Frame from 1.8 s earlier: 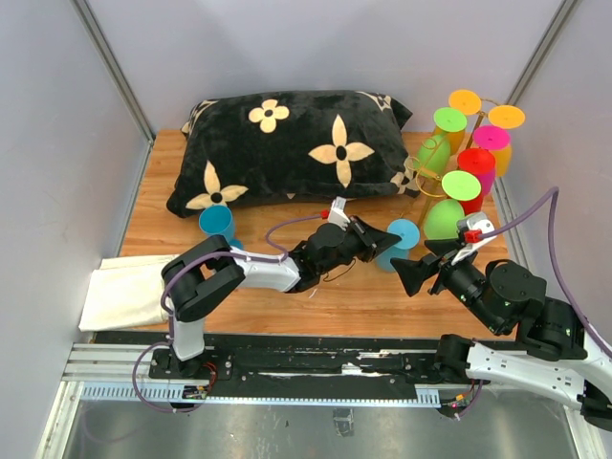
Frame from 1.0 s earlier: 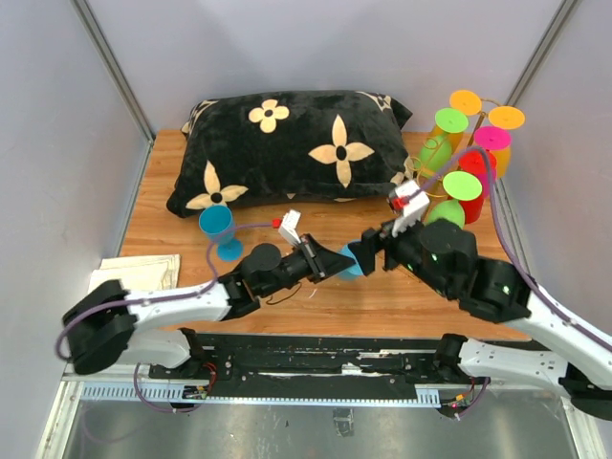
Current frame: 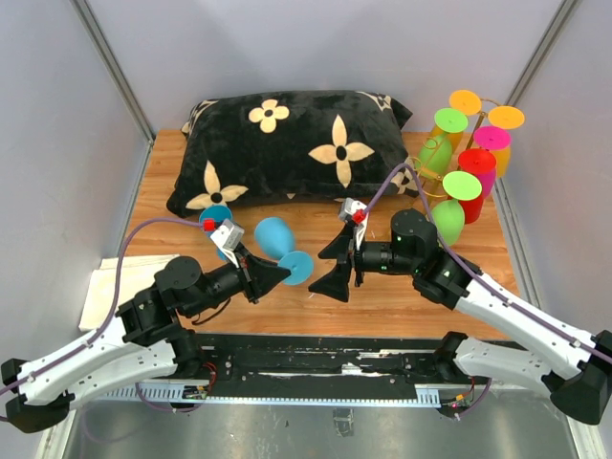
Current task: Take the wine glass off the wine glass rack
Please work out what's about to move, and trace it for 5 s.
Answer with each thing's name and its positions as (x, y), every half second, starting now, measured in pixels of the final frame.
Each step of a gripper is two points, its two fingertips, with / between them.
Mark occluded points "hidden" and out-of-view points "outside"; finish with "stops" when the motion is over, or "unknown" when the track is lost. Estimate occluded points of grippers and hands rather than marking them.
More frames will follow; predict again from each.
blue plastic wine glass: (282, 249) (292, 251) (296, 249) (294, 245) (298, 246) (293, 274) (305, 271) (304, 276) stops
robot's left gripper: (290, 270)/(290, 270) (297, 281)/(298, 281) (297, 279)/(297, 280) (296, 277)/(297, 277) (288, 259)/(303, 288) (242, 232)/(266, 248) (271, 241)/(297, 256) (270, 204)/(294, 211) (299, 239)/(310, 251) (303, 251)/(312, 260) (307, 263)/(311, 269)
robot's right gripper: (309, 286)/(317, 256) (312, 292)/(312, 275) (307, 289)/(307, 285) (305, 286)/(304, 282) (307, 282)/(307, 281) (314, 314)/(314, 313) (323, 305)/(323, 304) (325, 312)/(325, 311) stops

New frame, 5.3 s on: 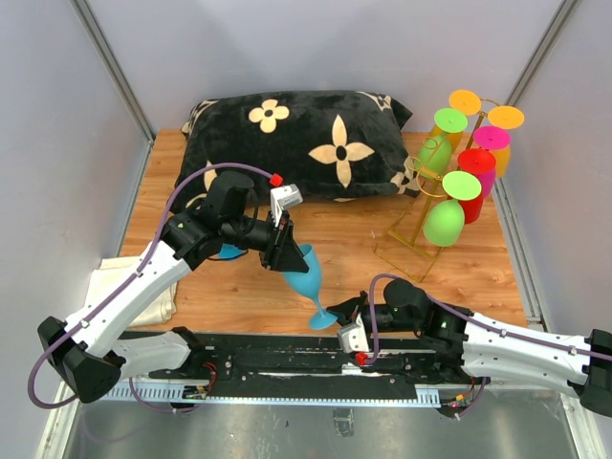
blue plastic wine glass: (305, 279) (305, 278) (304, 268) (294, 251) (281, 232) (267, 227) (262, 224) (257, 224) stops
robot's left gripper: (307, 266)/(309, 270) (306, 270)/(306, 271) (303, 266)/(303, 266) (295, 247)/(295, 247) (284, 227)/(284, 228) (280, 222)/(280, 222) (278, 215)/(278, 215) (264, 214)/(268, 215) (245, 202)/(280, 206) (238, 196)/(274, 200) (236, 201)/(271, 203)
robot's right gripper: (327, 310)/(326, 309) (327, 309)/(326, 307) (332, 314)/(329, 295) (334, 319)/(332, 284) (333, 318)/(331, 281) (334, 321)/(335, 281) (334, 325)/(334, 285) (334, 326)/(333, 286) (324, 280)/(342, 238) (355, 158)/(400, 131) (464, 160)/(516, 160)

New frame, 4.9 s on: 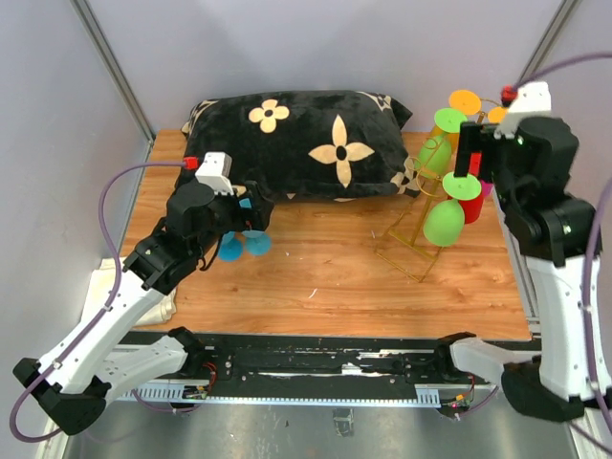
green plastic wine glass: (449, 210) (449, 210) (449, 210) (450, 211) (450, 211) (455, 211) (459, 211) (469, 211) (477, 209) (481, 208) (489, 209)
robot's left gripper: (236, 199)/(271, 202) (232, 206)/(268, 209) (228, 211)/(263, 213) (229, 215)/(263, 217) stops
robot's right gripper: (463, 149)/(516, 147) (470, 181)/(506, 192) (479, 182)/(497, 194) (476, 179)/(486, 186) (477, 181)/(482, 185) (477, 186)/(479, 187) (479, 187)/(480, 188) (484, 189)/(485, 190) (488, 191)/(488, 192) (492, 192)/(493, 192) (499, 193)/(499, 194)

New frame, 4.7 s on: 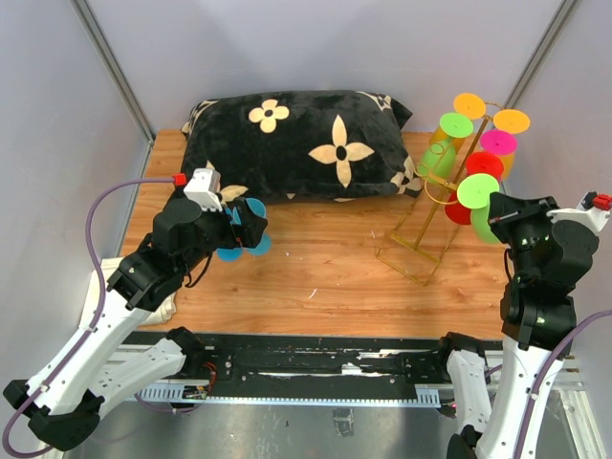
green plastic wine glass: (485, 208) (493, 210) (479, 213) (443, 231) (411, 240) (362, 246) (326, 252) (319, 244) (314, 241) (309, 238) (304, 240)
robot's left gripper: (231, 217)/(265, 219) (231, 218)/(265, 219) (231, 218)/(265, 219) (238, 217)/(270, 220) (258, 214)/(285, 221) (287, 216)/(306, 228) (297, 253)/(305, 264) (304, 257)/(306, 260) (305, 255)/(305, 255) (299, 254)/(299, 254) (291, 249)/(298, 257)
robot's right gripper: (496, 193)/(496, 194) (501, 194)/(502, 195) (492, 200)/(493, 200) (457, 225)/(458, 225) (418, 232)/(418, 232) (372, 236)/(373, 235) (331, 249)/(331, 248) (327, 243)/(327, 242) (324, 255)/(326, 247) (312, 264)/(313, 259) (307, 261)/(307, 261)

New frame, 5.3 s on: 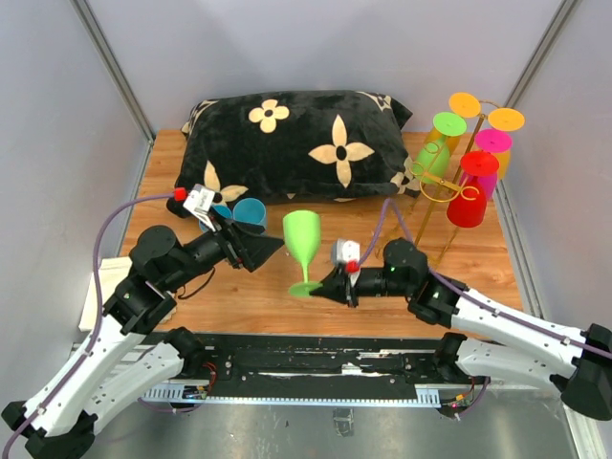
green plastic wine glass: (302, 246) (296, 275) (301, 279) (304, 284) (306, 288) (306, 289) (305, 289) (293, 272) (257, 259) (244, 260) (235, 259)
robot's left gripper: (265, 228)/(283, 238) (271, 233)/(291, 242) (290, 253)/(302, 262) (295, 265)/(302, 277) (292, 274)/(300, 285) (295, 279)/(299, 290) (297, 285)/(297, 285) (288, 269)/(288, 269) (257, 244)/(257, 244) (247, 251)/(247, 251) (239, 250)/(239, 250)
robot's right gripper: (309, 291)/(310, 289) (319, 311)/(319, 310) (323, 312)/(323, 311) (325, 314)/(325, 313) (328, 316)/(328, 315) (327, 317)/(327, 316) (329, 311)/(328, 310) (328, 309)/(325, 292) (329, 303)/(331, 275) (332, 295)/(339, 265) (333, 291)/(342, 262)

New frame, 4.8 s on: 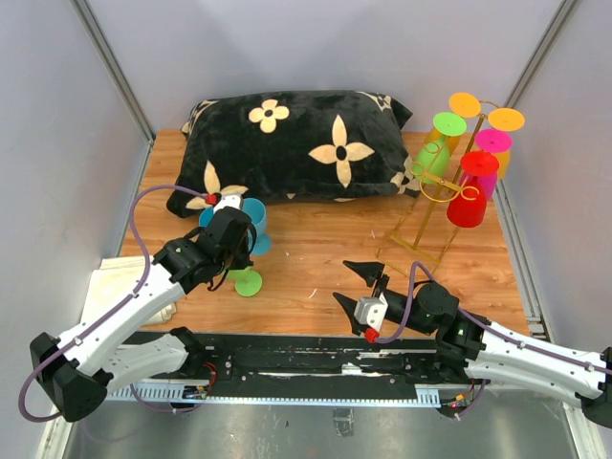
green plastic wine glass: (240, 263) (228, 253) (224, 256) stops
robot's left gripper: (246, 254)/(246, 254) (231, 246)/(232, 246) (232, 248)/(232, 248) (233, 248)/(235, 248) (228, 249)/(237, 248) (210, 237)/(239, 232) (216, 231)/(251, 228) (222, 233)/(257, 233) (219, 237)/(253, 239) (222, 238)/(255, 243) (227, 240)/(260, 246)
robot's right gripper: (333, 292)/(342, 263) (333, 292)/(341, 262) (333, 294)/(341, 264) (334, 294)/(341, 264) (335, 293)/(343, 263) (334, 287)/(352, 249) (379, 183)/(426, 157) (480, 144)/(532, 148) (497, 159)/(523, 176) (491, 157)/(503, 167) (492, 162)/(499, 168)

